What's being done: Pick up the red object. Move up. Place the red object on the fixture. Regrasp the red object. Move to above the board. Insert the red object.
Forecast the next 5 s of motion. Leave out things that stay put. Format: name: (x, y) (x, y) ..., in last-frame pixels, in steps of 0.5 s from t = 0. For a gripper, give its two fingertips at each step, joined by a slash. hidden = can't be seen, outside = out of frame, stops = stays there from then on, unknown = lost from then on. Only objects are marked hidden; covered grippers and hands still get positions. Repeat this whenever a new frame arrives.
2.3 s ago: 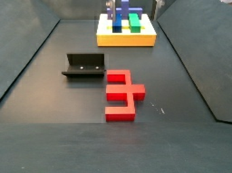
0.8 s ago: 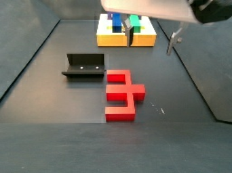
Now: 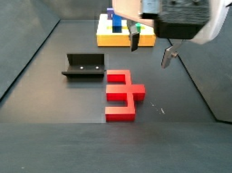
gripper: (134, 50)/(162, 65) (138, 52)/(160, 70) (143, 52)/(156, 72) (147, 52)/(152, 72) (148, 55)/(149, 74) (137, 66)/(141, 87) (139, 76)/(143, 96) (137, 82)/(141, 103) (135, 85)/(138, 105) (135, 87)/(136, 96) (137, 86)/(138, 96)

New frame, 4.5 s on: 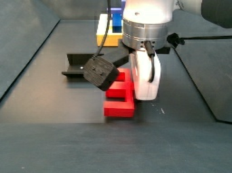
red three-pronged block: (123, 91) (124, 90) (125, 89) (125, 83) (121, 76) (112, 70) (103, 63) (97, 55) (91, 47) (87, 40) (84, 36)
gripper: (135, 87)/(136, 96) (137, 86)/(138, 96) (137, 86)/(139, 95) (139, 76)/(141, 85) (135, 71)/(137, 80) (124, 63)/(126, 73) (114, 54)/(118, 64) (106, 45)/(113, 53) (98, 37)/(107, 44) (91, 30)/(102, 35) (84, 28)/(96, 31)

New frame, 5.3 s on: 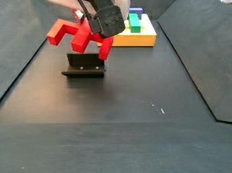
red three-pronged block: (82, 35) (85, 34) (87, 32) (92, 35) (91, 36) (88, 38) (88, 40) (89, 43) (87, 47) (85, 51) (84, 55)
gripper: (82, 26)/(94, 30) (80, 25)/(92, 29) (83, 20)/(95, 23) (86, 21)/(99, 22) (84, 23)/(96, 23) (80, 25)/(92, 25) (81, 28)/(93, 28) (81, 30)/(94, 29) (81, 34)/(92, 33) (74, 40)/(86, 40) (78, 46)/(89, 46)

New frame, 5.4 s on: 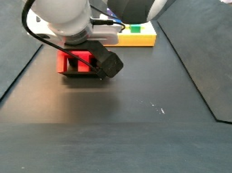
gripper: (73, 46)/(94, 47) (70, 46)/(95, 46) (68, 43)/(94, 42) (65, 39)/(92, 38) (64, 40)/(91, 38) (64, 39)/(91, 37) (66, 33)/(94, 32) (69, 36)/(96, 36) (72, 43)/(98, 42) (71, 49)/(97, 46) (73, 50)/(99, 47)

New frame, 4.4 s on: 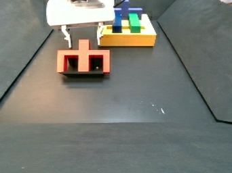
red three-pronged block: (84, 59) (84, 59) (84, 59) (84, 59) (84, 59) (83, 58) (82, 57) (83, 57) (82, 50) (76, 24) hidden
gripper: (72, 48)/(98, 45) (72, 50)/(98, 47) (73, 50)/(99, 47) (72, 50)/(98, 47) (72, 49)/(98, 48) (72, 50)/(98, 48) (77, 48)/(89, 47) (78, 47)/(90, 46) (79, 46)/(90, 46) (72, 19)/(85, 18) outside

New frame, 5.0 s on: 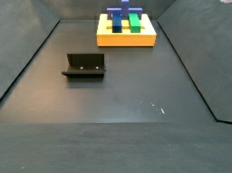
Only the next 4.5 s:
red three-pronged block: hidden hidden hidden hidden hidden (130, 0) (131, 1) (127, 3) (126, 7) (126, 8)

